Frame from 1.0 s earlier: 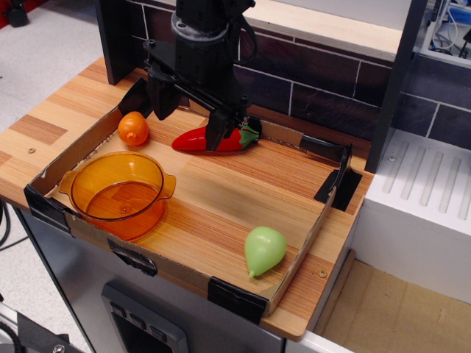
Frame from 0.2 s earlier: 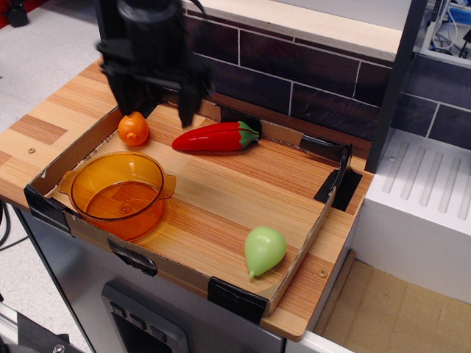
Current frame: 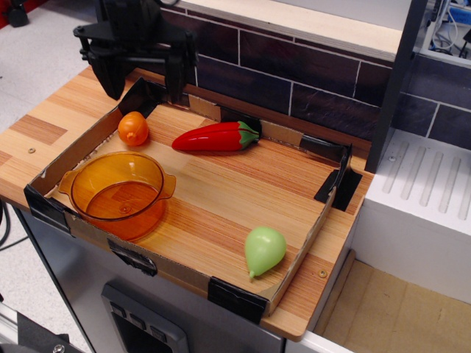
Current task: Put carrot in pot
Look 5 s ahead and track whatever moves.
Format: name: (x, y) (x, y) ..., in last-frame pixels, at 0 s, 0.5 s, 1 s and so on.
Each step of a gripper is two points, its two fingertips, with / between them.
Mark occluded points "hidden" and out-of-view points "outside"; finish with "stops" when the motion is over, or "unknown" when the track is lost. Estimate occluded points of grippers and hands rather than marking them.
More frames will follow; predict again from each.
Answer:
orange toy carrot: (133, 129) (133, 129) (133, 129) (133, 129) (133, 129) (133, 127) (132, 125) (143, 94) (126, 141) (119, 192) (136, 196)
black robot gripper: (116, 99)/(175, 101) (99, 101)/(154, 92) (108, 113)/(162, 100) (111, 126)/(163, 113) (114, 139)/(165, 126) (115, 143)/(160, 133) (115, 141)/(153, 133) (124, 115)/(168, 105) (103, 158)/(152, 158) (80, 175)/(143, 178) (83, 164)/(149, 167)

